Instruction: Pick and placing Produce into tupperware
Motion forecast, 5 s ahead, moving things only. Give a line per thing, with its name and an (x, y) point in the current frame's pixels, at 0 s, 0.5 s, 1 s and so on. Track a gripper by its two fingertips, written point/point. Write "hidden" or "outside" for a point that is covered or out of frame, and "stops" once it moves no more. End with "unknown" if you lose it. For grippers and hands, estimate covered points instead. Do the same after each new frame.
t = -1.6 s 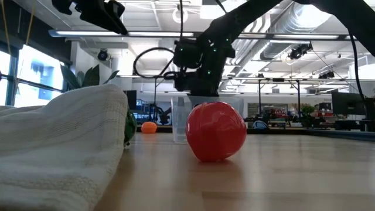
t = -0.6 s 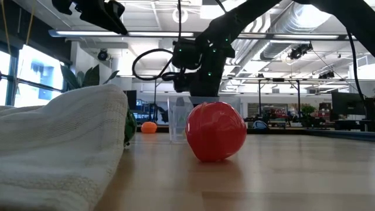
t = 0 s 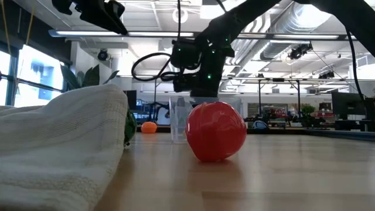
clear plastic container: (205, 120) (205, 120) (206, 120) (204, 120) (200, 120) (196, 120) stops
yellow banana: (208, 131) (208, 131) (208, 131) (206, 131) (203, 131) (199, 131) stops
robot's right gripper: (195, 132)/(196, 130) (192, 131)/(193, 130) (191, 134)/(192, 133) (191, 136)/(191, 133) (185, 134)/(186, 132) (186, 122)/(186, 121) (199, 102)/(198, 103) (233, 59)/(230, 63) (269, 5)/(265, 11) outside outside

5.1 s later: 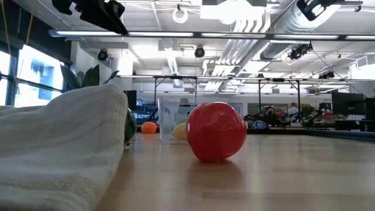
robot's right gripper: outside (307, 19)/(298, 25) (303, 21)/(296, 30) outside outside outside (217, 7)/(192, 14) (216, 63)/(178, 68) (230, 113)/(188, 116) (236, 123)/(192, 127) (232, 124)/(193, 128)

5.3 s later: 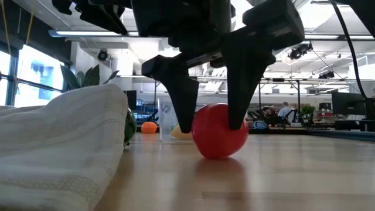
red apple: (220, 131) (218, 130) (216, 130) (212, 130) (209, 130) (206, 121) (202, 72) (201, 11) (199, 18) (193, 59) (195, 85)
robot's right gripper: (234, 129)/(189, 132) (249, 127)/(200, 132) (246, 148)/(200, 150) (242, 147)/(198, 149) (234, 147)/(196, 148) (233, 146)/(196, 147) (226, 91)/(194, 99) (205, 4)/(191, 17) (199, 12)/(199, 21) (189, 62)/(193, 70) (191, 87)/(195, 94)

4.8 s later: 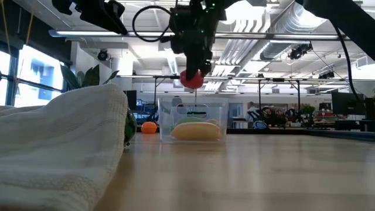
red apple: (192, 79) (199, 94) (202, 106) (206, 116) (212, 121) stops
clear plastic container: (193, 120) (193, 120) (195, 120) (196, 120) (200, 120) stops
robot's right gripper: (189, 80)/(192, 86) (195, 97)/(199, 103) (200, 118)/(204, 122) (202, 119)/(205, 122) (207, 128)/(210, 129) (207, 128)/(210, 129) (207, 128)/(210, 129) (209, 127)/(213, 130) stops

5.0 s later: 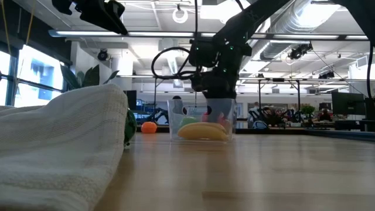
robot's right gripper: (209, 125)/(214, 129) (210, 126)/(216, 129) (208, 125)/(213, 127) (205, 124)/(211, 127) (205, 124)/(212, 127) (204, 123)/(211, 128) (202, 117)/(211, 123) (224, 85)/(231, 95) (258, 43)/(263, 52) (292, 29)/(289, 43) (298, 29)/(294, 35)

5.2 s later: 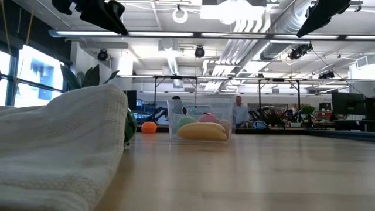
robot's left gripper: (126, 33)/(121, 33) (126, 33)/(121, 33) (128, 32)/(123, 31) (135, 24)/(130, 23) (147, 28)/(147, 29) (154, 69)/(155, 68) (156, 98)/(157, 99) (151, 113)/(153, 113) (148, 115)/(152, 117) (148, 120)/(151, 122) (147, 127)/(150, 129)

